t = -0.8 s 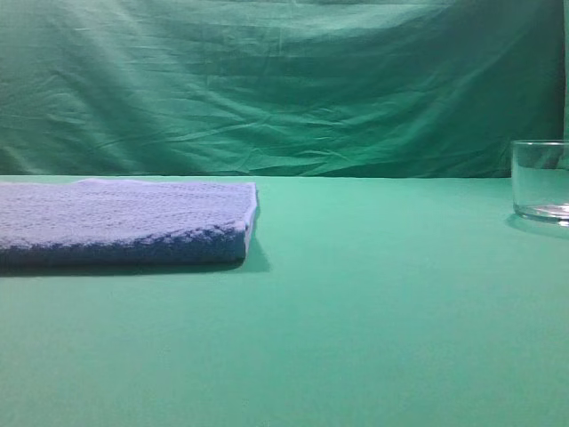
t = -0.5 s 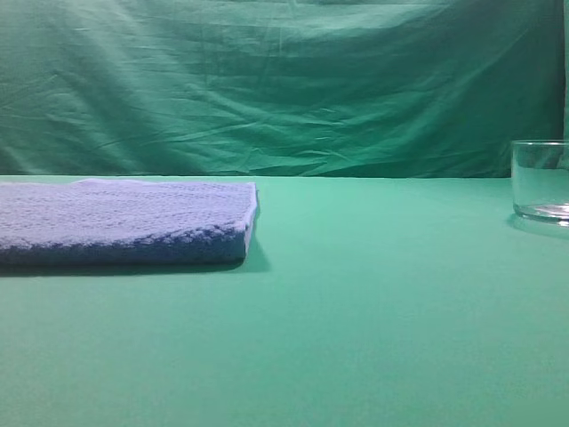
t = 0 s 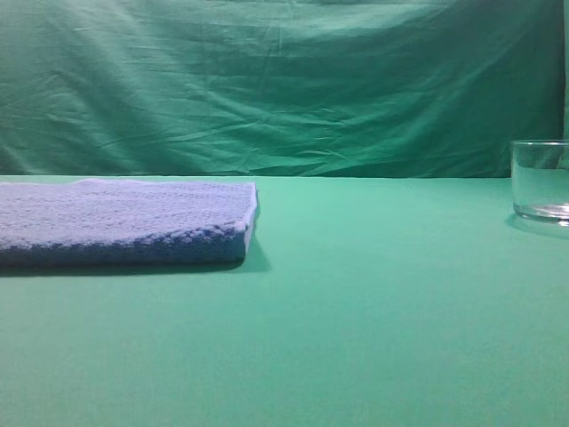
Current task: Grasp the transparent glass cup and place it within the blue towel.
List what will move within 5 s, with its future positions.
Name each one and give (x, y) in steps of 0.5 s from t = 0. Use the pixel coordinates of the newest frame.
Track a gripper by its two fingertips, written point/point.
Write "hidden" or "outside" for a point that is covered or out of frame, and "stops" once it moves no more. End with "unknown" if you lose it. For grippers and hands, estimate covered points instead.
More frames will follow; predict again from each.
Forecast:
transparent glass cup: (554, 181) (554, 181) (554, 181) (554, 181) (554, 181) (554, 181) (554, 181) (554, 181) (547, 181) (456, 149) (322, 109)
black robot gripper: outside outside outside outside outside outside outside (567, 173)/(567, 169) (567, 191)/(567, 186) (485, 169)/(493, 164) (357, 132)/(376, 129)

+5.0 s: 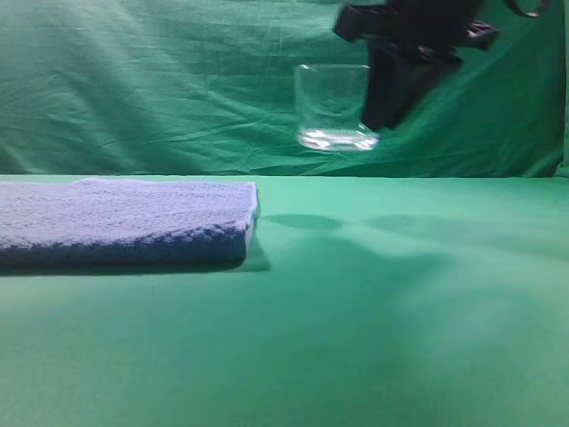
transparent glass cup: (336, 107) (163, 130) (59, 151) (58, 167) stops
black robot gripper: (372, 130)/(390, 126) (193, 157)/(213, 154) (82, 157)/(121, 153) (73, 117)/(157, 108) outside outside outside outside outside outside outside

